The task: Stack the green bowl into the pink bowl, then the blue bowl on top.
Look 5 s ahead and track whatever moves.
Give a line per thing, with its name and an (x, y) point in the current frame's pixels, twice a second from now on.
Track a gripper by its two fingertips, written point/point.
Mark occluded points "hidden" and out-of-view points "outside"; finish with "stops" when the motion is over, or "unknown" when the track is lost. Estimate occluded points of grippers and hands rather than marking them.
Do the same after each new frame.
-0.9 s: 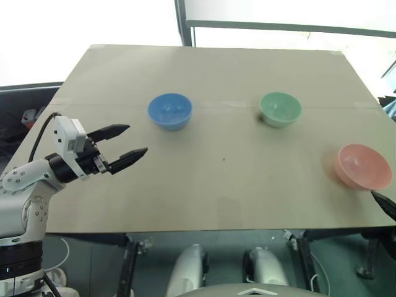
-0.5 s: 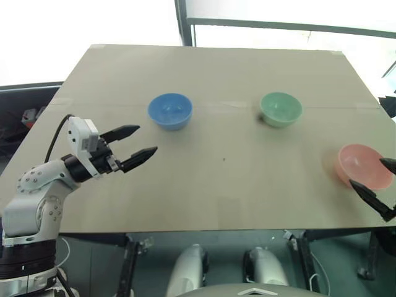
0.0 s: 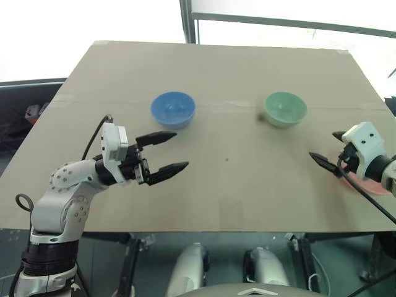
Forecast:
pink bowl: (363, 167) (363, 167) (359, 163) (278, 148) (251, 140) stops
green bowl: (281, 110) (281, 110) (281, 110) (281, 110) (281, 110) (280, 109) (279, 108) (284, 92) (262, 124) (253, 131) (253, 132)
left gripper: (177, 134)/(189, 163) (185, 141)/(189, 176) (188, 152)/(190, 187) (184, 151)/(191, 182) (182, 150)/(191, 179) (182, 147)/(194, 174) (183, 146)/(196, 172) (184, 140)/(198, 165) (171, 126)/(191, 145) (167, 115)/(190, 133) (174, 119)/(188, 128)
right gripper: (309, 153)/(332, 133) (324, 168)/(344, 153) (329, 169)/(341, 162) (257, 164)/(265, 158) (226, 166)/(240, 145) (240, 142)/(252, 122) (261, 129)/(269, 119) (271, 115)/(278, 109) (248, 140)/(254, 121) (240, 137)/(251, 116) (244, 136)/(257, 115)

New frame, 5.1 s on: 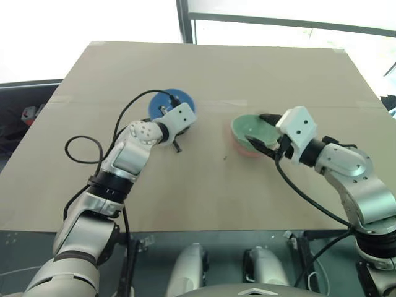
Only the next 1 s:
blue bowl: (171, 109) (236, 97) (256, 128)
left gripper: (176, 120)/(187, 127) (237, 115)/(242, 121) (259, 122)/(257, 147)
right gripper: (245, 136)/(259, 116) (273, 152)/(298, 129) (298, 170)/(328, 150)

